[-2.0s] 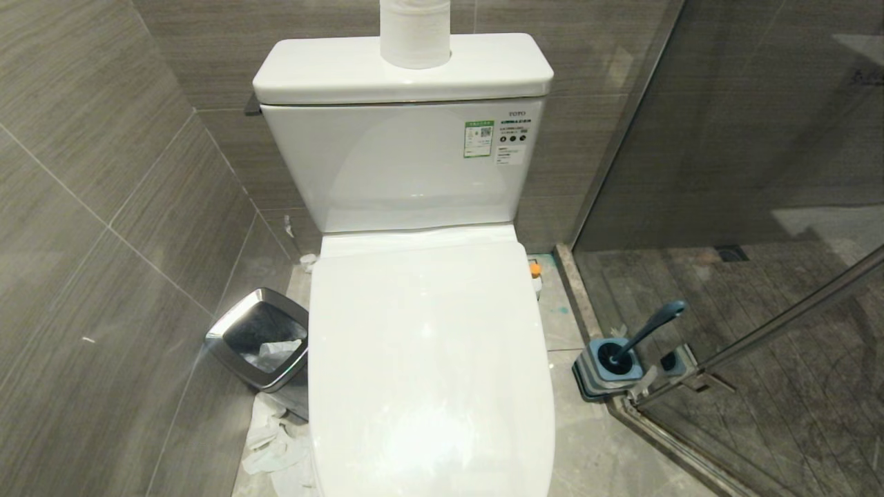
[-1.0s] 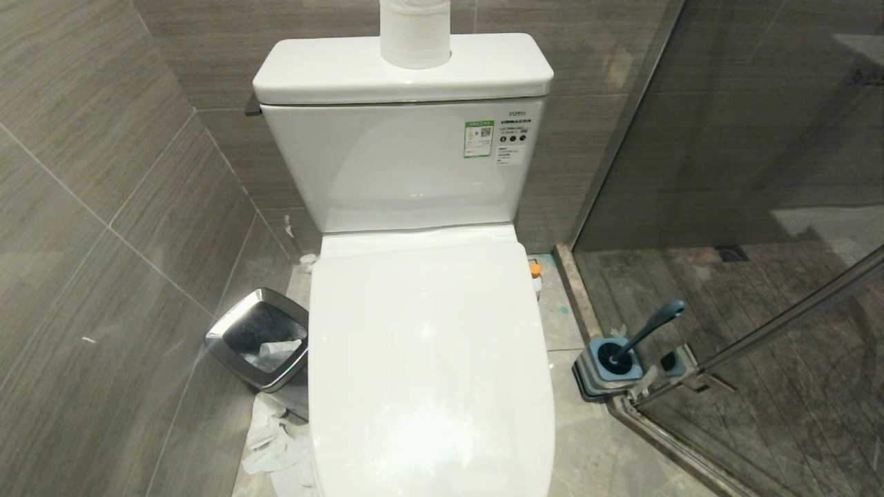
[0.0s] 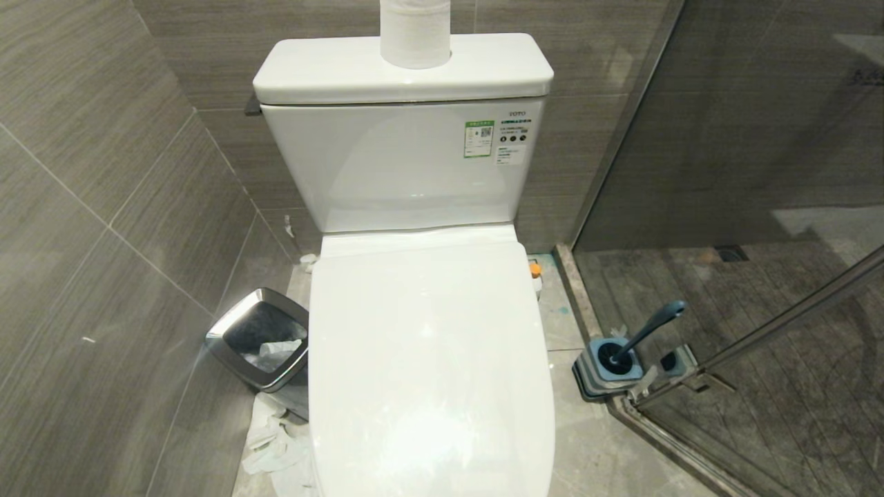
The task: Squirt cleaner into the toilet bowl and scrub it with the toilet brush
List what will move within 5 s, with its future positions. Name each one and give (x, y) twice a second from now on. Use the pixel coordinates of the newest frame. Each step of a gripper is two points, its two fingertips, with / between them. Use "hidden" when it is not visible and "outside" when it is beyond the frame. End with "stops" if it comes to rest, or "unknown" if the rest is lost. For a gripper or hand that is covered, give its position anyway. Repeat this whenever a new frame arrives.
robot's left gripper: outside outside outside (65, 99)/(67, 99) (202, 233)/(203, 232) (270, 267)/(271, 265) (252, 277)/(252, 277) (246, 307)/(241, 292) (253, 360)/(242, 340) (256, 368)/(248, 362) (244, 361)/(235, 345)

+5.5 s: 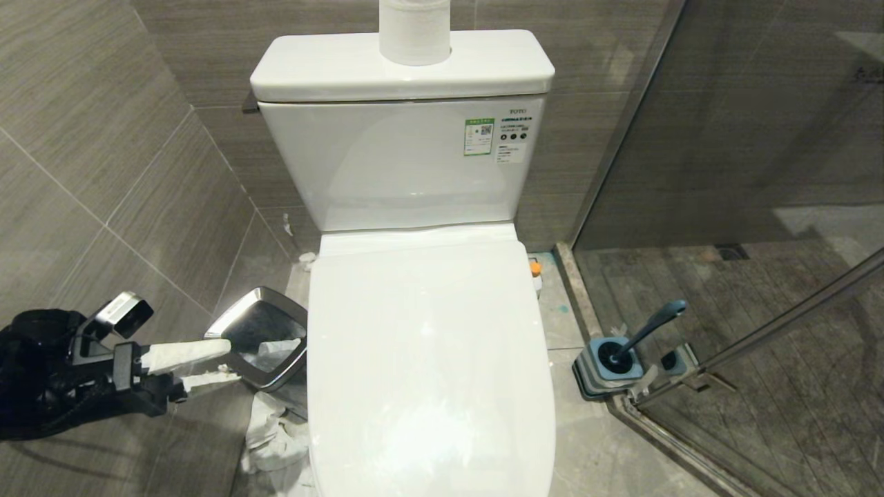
robot's left gripper: (241, 375)/(230, 349) (237, 370)/(226, 343) (237, 370)/(227, 343) (238, 373)/(226, 345) (238, 404)/(218, 395) (243, 457)/(224, 480) (251, 483)/outside (232, 455)/(227, 470) (208, 467)/(196, 458) (175, 471)/(179, 470) (220, 494)/outside

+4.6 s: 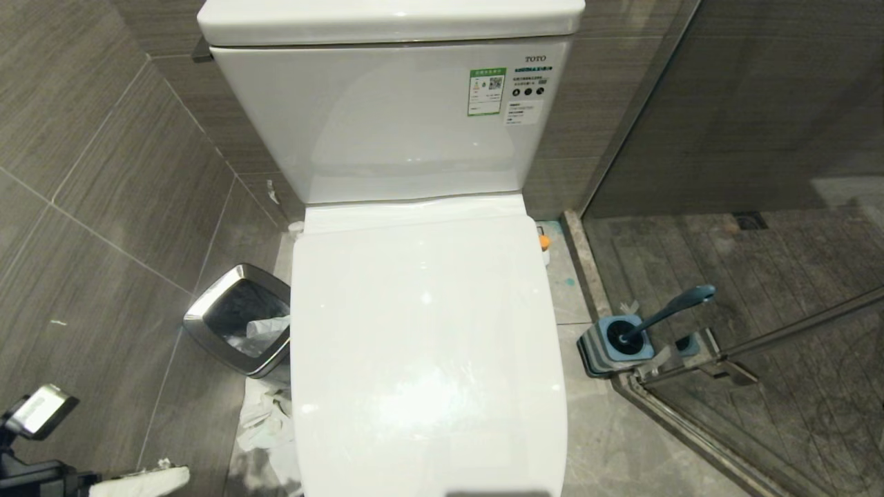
robot's left gripper: (187, 474)/(188, 478) outside (247, 493)/outside (249, 479)/(247, 454) (249, 451)/(249, 414) (248, 435)/(252, 382) (242, 418)/(242, 395) (248, 419)/(249, 394) (245, 419)/(247, 394) (244, 419)/(245, 394) (250, 432)/(245, 430)

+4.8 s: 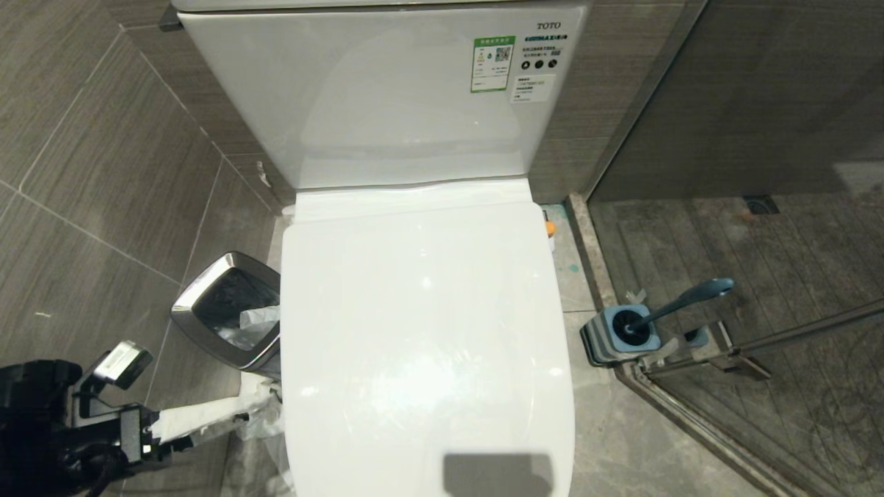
robot's left gripper: (246, 420)/(242, 408) (260, 434)/(258, 445) (274, 431)/(280, 451) (281, 432)/(287, 454) (287, 436)/(295, 457) (293, 432)/(301, 455) (303, 438)/(312, 465) (315, 446)/(322, 479) (315, 444)/(318, 476) (313, 440)/(310, 474) (307, 434)/(301, 468)

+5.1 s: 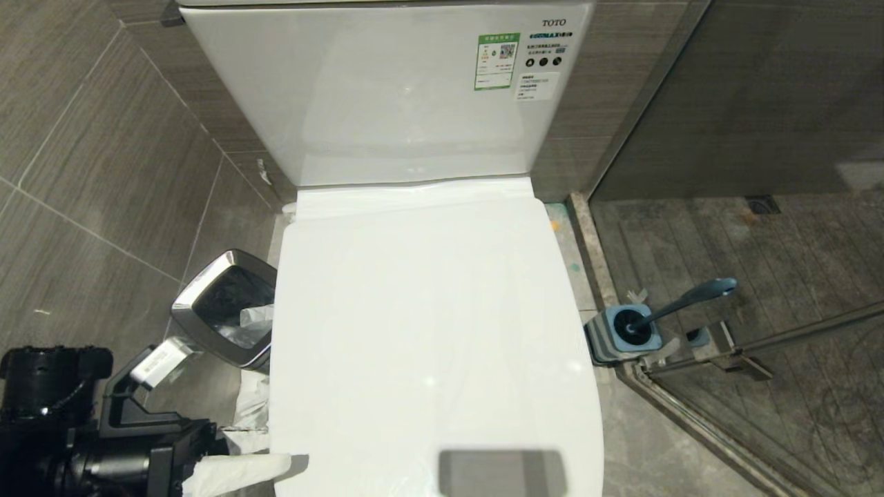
robot's left gripper: (305, 433)/(299, 466) (298, 448)/(285, 486) (285, 448)/(269, 496) (272, 450)/outside (265, 446)/outside (257, 439)/(239, 491) (253, 435)/(237, 486) (249, 425)/(228, 464) (244, 425)/(218, 466) (243, 417)/(216, 457) (244, 413)/(216, 454)

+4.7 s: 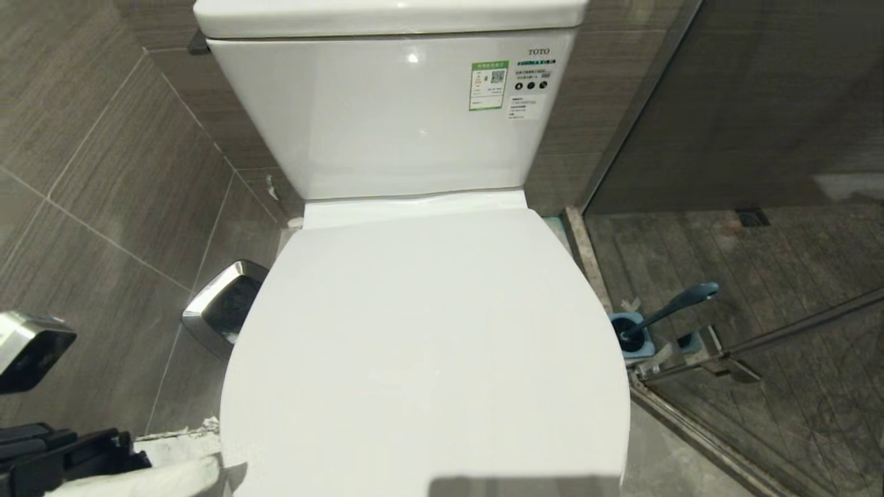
robot's left gripper: (244, 418)/(217, 457) (245, 415)/(218, 454) (241, 418)/(238, 433) (220, 427)/(276, 427) (256, 445)/(301, 444) (274, 440)/(313, 427) (294, 442)/(333, 439) (310, 448)/(349, 448) (334, 457)/(371, 452) (342, 435)/(372, 426) (331, 447)/(351, 452)

